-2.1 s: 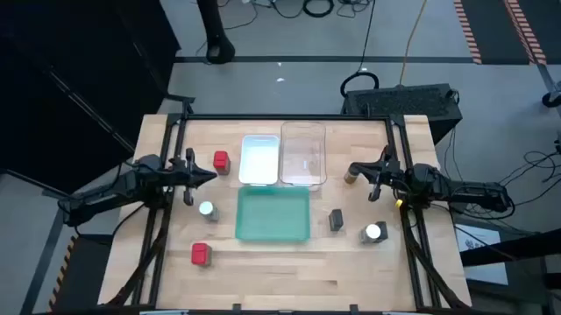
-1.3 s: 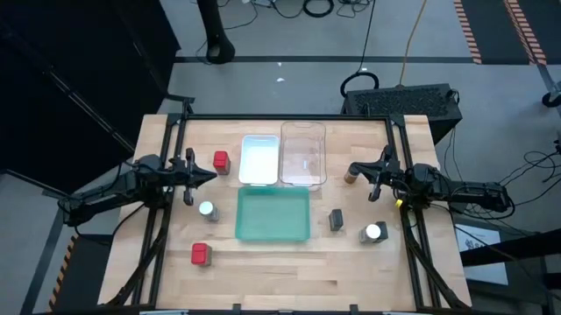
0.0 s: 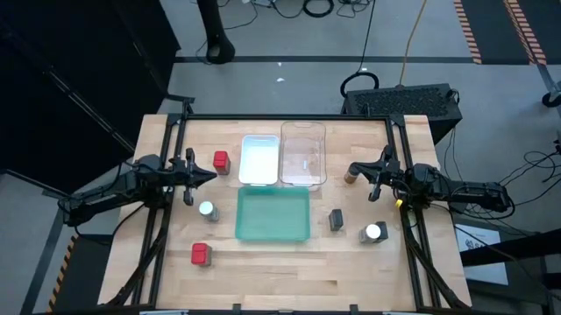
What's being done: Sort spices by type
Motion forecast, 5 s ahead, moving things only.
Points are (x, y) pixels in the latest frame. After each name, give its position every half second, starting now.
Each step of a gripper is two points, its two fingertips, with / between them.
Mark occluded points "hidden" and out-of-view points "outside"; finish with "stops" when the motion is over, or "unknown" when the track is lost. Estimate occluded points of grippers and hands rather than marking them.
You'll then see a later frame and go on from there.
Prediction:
robot's left gripper: (217, 176)/(217, 177) (217, 176)/(217, 177) (217, 175)/(217, 176) (185, 144)/(184, 145) (231, 124)/(232, 124) (239, 143)/(240, 143) (238, 139)/(238, 139) (210, 169)/(211, 169) (209, 158)/(209, 158) (218, 162)/(221, 163) (214, 151)/(229, 154)
robot's right gripper: (354, 165)/(354, 165) (354, 165)/(354, 165) (358, 159)/(358, 159) (375, 127)/(375, 127) (360, 96)/(360, 96) (350, 82)/(350, 82) (347, 83)/(347, 83) (346, 82)/(346, 82) (347, 82)/(347, 82) (347, 84)/(347, 84) (347, 87)/(347, 87)

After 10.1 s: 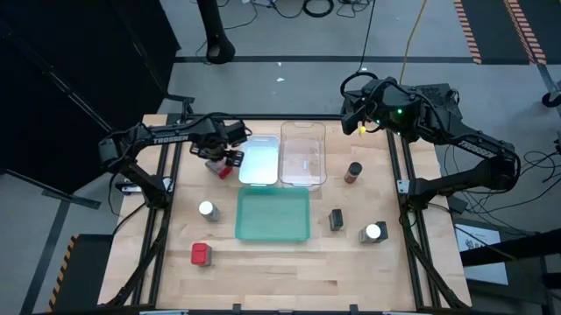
robot's left gripper: (213, 158)/(227, 163) (214, 156)/(220, 169) (216, 161)/(216, 161) (212, 165)/(212, 165) (215, 162)/(215, 162) (220, 145)/(222, 149) (219, 138)/(225, 149) (216, 158)/(216, 158) (210, 166)/(210, 167) (214, 166)/(214, 166) (213, 159)/(213, 159)

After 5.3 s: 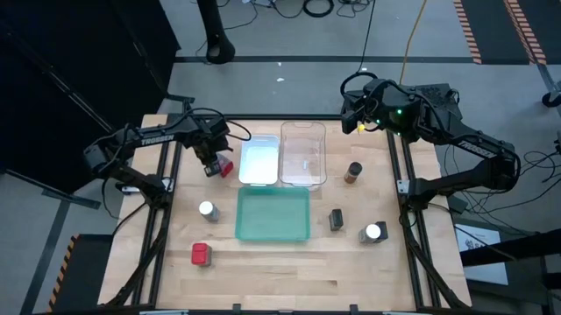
red-capped spice jar: (221, 165) (210, 176) (205, 181) stops
robot's left gripper: (212, 162)/(212, 162) (202, 175)/(202, 176) (206, 172)/(206, 173) (210, 177)/(209, 186) (214, 171)/(212, 186) (215, 173)/(214, 190) (215, 170)/(215, 188) (209, 175)/(205, 193) (210, 170)/(205, 188) stops

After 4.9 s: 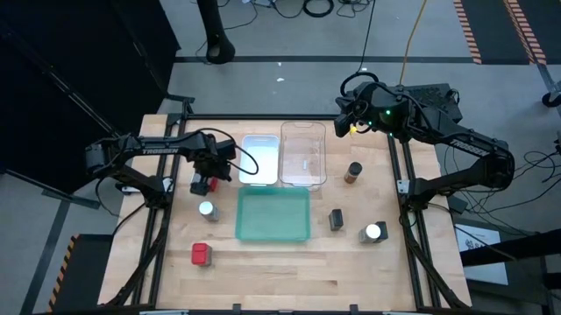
red-capped spice jar: (204, 181) (202, 184) (201, 183) (207, 174) (230, 129) (246, 116) (270, 116) (280, 120) stops
robot's left gripper: (212, 171)/(206, 189) (209, 175)/(202, 192) (209, 174)/(204, 189) (214, 168)/(211, 182) (232, 118)/(238, 133) (249, 103)/(247, 121) (272, 104)/(271, 121) (281, 108)/(280, 125) stops
robot's right gripper: (336, 100)/(336, 100) (336, 99)/(336, 99) (336, 99)/(336, 99) (336, 99)/(336, 99) (335, 97)/(335, 97) (329, 96)/(329, 96) (305, 118)/(309, 108) (297, 130)/(302, 111) (292, 129)/(297, 110) (293, 130)/(299, 108) (290, 135)/(296, 111)

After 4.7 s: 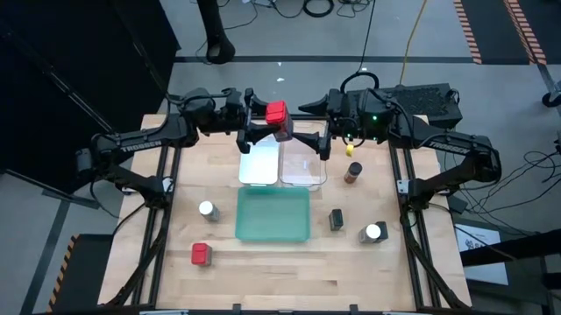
red-capped spice jar: (280, 121) (280, 123) (280, 124) (280, 125) (280, 126) (280, 128) (283, 129) (294, 125) (305, 121) stops
robot's left gripper: (281, 109)/(280, 126) (283, 111)/(281, 130) (283, 112)/(282, 131) (283, 112)/(282, 132) (284, 115)/(283, 135) (284, 118)/(283, 138) (284, 120)/(283, 141) (282, 128)/(282, 143) (290, 121)/(295, 132) (293, 113)/(303, 123) (290, 109)/(302, 119)
robot's right gripper: (293, 132)/(299, 109) (286, 137)/(292, 114) (284, 137)/(290, 114) (282, 138)/(285, 121) (282, 140)/(286, 123) (282, 140)/(286, 123) (284, 138)/(288, 122) (308, 129)/(315, 112) stops

